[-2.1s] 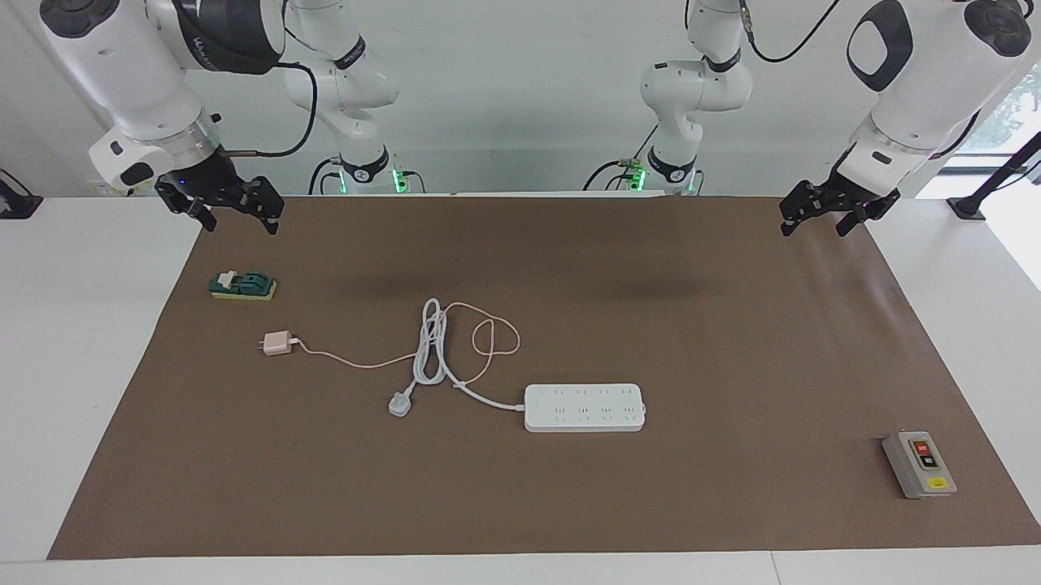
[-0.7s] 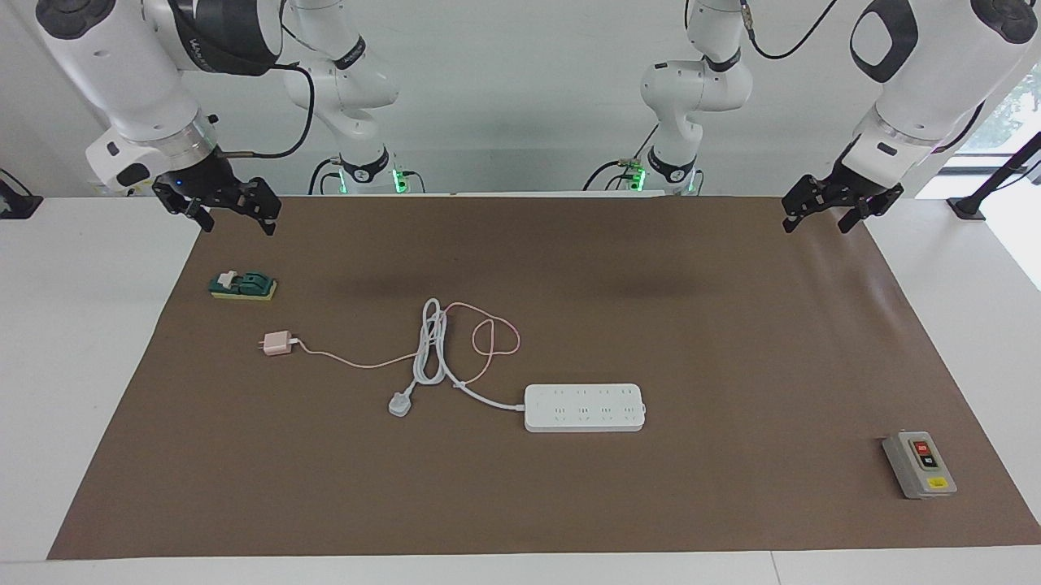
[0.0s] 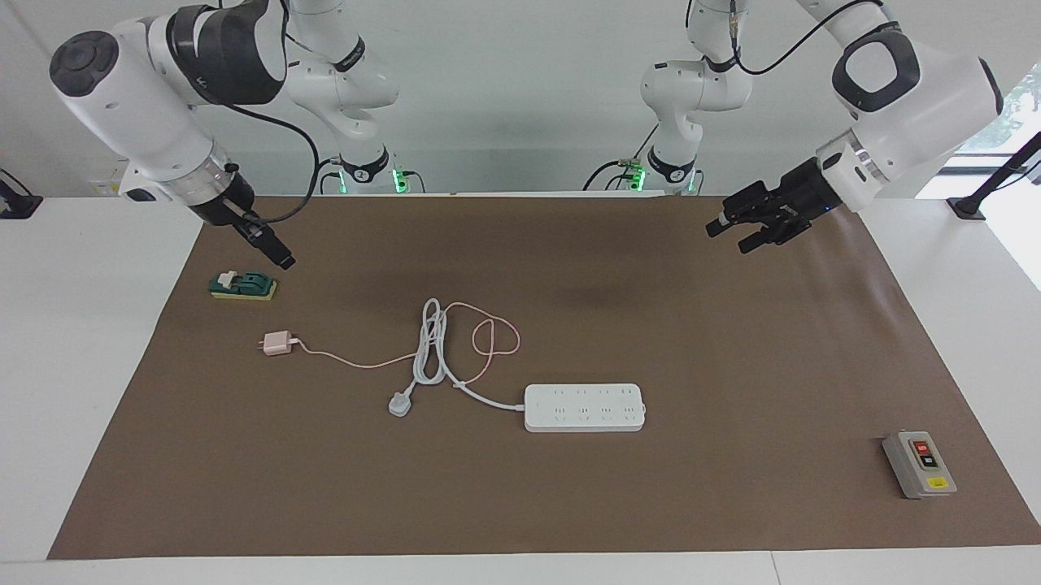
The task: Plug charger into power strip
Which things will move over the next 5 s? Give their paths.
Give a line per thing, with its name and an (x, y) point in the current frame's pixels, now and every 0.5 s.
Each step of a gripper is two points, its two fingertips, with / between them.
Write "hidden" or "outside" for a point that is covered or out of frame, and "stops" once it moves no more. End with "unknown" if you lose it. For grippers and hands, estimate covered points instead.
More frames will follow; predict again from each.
pink charger with cable: (276, 343) (276, 343) (276, 343) (276, 343) (276, 343) (276, 343) (276, 342) (283, 332) (296, 313) (340, 301) (413, 295)
robot's left gripper: (711, 233)/(740, 248) (666, 258)/(676, 281) (628, 285)/(626, 312) (605, 282)/(598, 311) (598, 278)/(589, 307) stops
robot's right gripper: (258, 234)/(287, 264) (257, 249)/(266, 288) (272, 275)/(266, 317) (266, 298)/(262, 336) (273, 314)/(269, 350) (272, 320)/(268, 356) (274, 324)/(271, 360) (280, 334)/(278, 353) (282, 317)/(279, 337) (348, 284)/(348, 305) (418, 287)/(419, 309)

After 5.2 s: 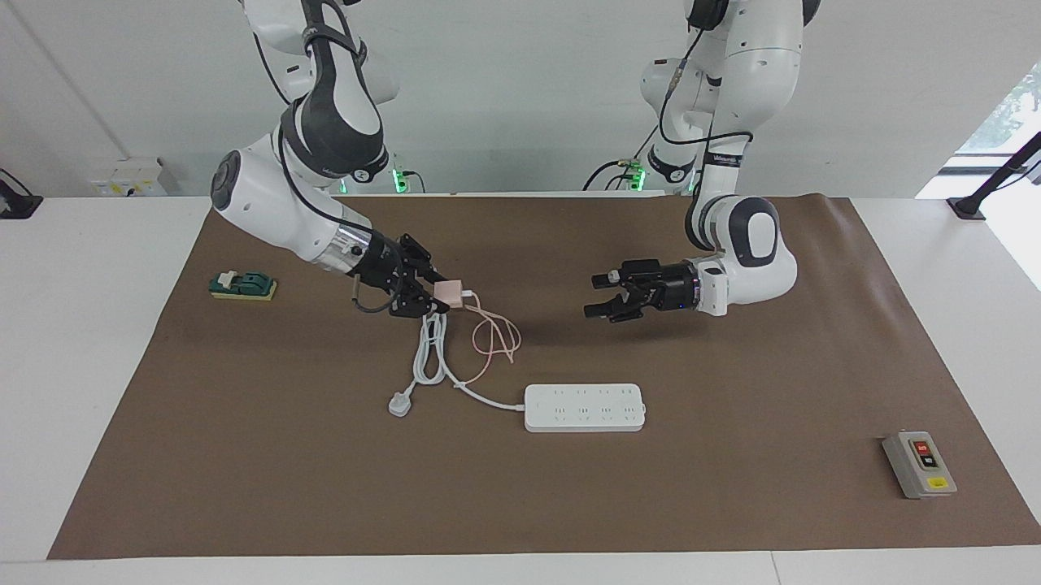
pink charger with cable: (447, 292) (507, 296) (545, 318) (560, 320) (574, 314) stops
robot's left gripper: (597, 284)/(589, 311) (590, 284)/(584, 313) (587, 285)/(581, 314) (587, 289)/(583, 318) (584, 289)/(580, 319) (584, 292)/(581, 321) (586, 300)/(584, 327) (585, 300)/(584, 327) (580, 306)/(580, 324) stops
robot's right gripper: (444, 286)/(445, 308) (504, 287)/(503, 310) (539, 310)/(540, 333) (554, 313)/(555, 336) (567, 306)/(570, 328) stops

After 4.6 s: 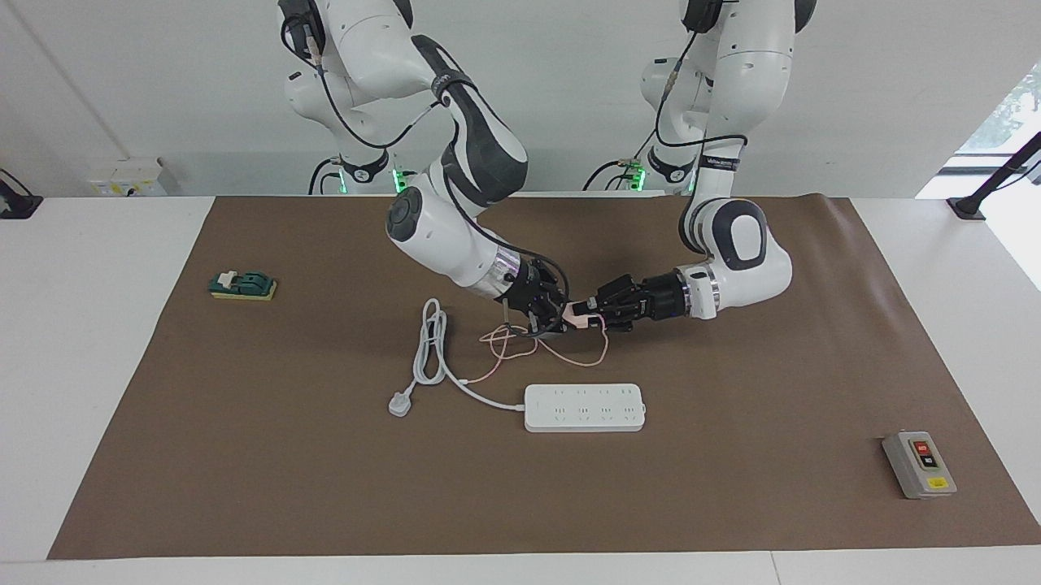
pink charger with cable: (574, 314) (579, 317) (595, 320) (628, 323) (668, 323) (703, 308) (720, 304) (734, 310) (734, 313) (721, 314) (715, 317)
robot's left gripper: (577, 312)/(578, 322) (578, 313)/(579, 322) (591, 314)/(592, 325) (633, 314)/(638, 324) (665, 324)/(674, 332) (702, 304)/(715, 307) (717, 299)/(730, 299) (730, 309)/(743, 307) (745, 311)/(758, 307) (718, 316)/(730, 309) (715, 318)/(723, 308)
robot's right gripper: (567, 306)/(569, 328) (565, 306)/(568, 330) (552, 298)/(560, 340) (493, 292)/(509, 328) (401, 269)/(431, 295) (315, 238)/(358, 252) (277, 224)/(329, 233) (274, 213)/(327, 219) stops

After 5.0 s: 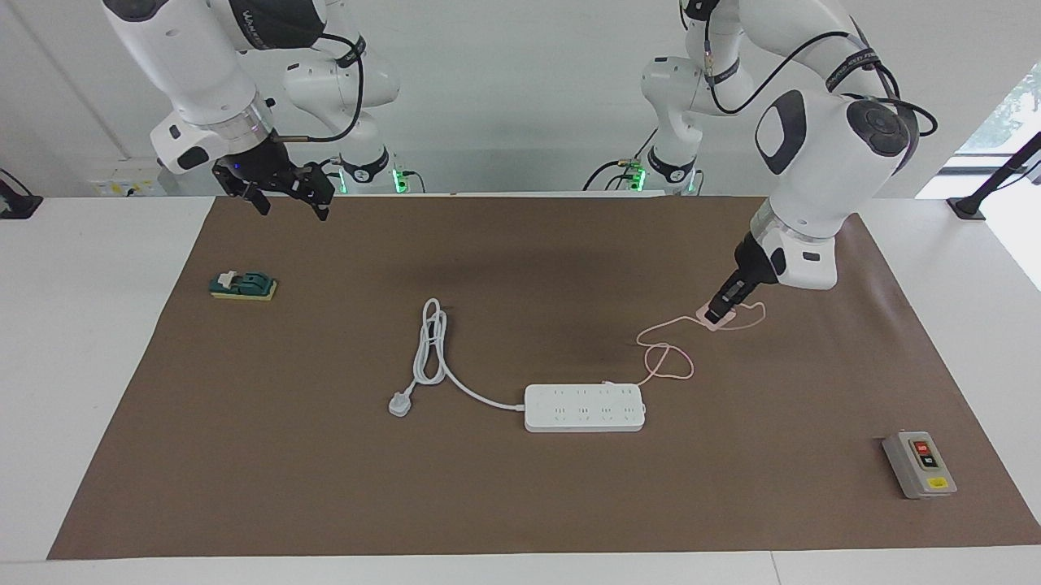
pink charger with cable: (716, 315) (699, 336) (666, 362) (648, 376) (647, 378) (642, 379) (634, 380) stops
robot's left gripper: (714, 318)/(723, 308) (712, 338)/(714, 324) (667, 376)/(667, 360) (653, 384)/(652, 368) (654, 384)/(653, 369) (643, 384)/(642, 369) (638, 384)/(635, 369) (636, 390)/(634, 375) stops

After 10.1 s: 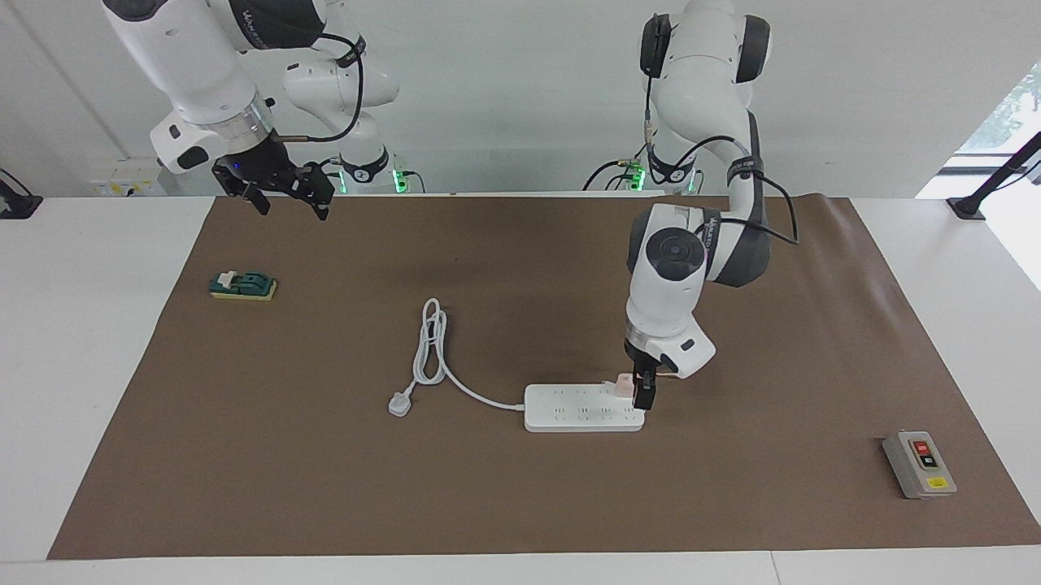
robot's left gripper: (640, 402)/(640, 358) (684, 363)/(692, 320) (738, 295)/(773, 267) (801, 220)/(849, 210) (814, 205)/(862, 196) (817, 207)/(866, 197) (813, 206)/(864, 197) (802, 214)/(852, 206) (795, 214)/(847, 209) (787, 214)/(839, 211) (786, 214)/(838, 211)

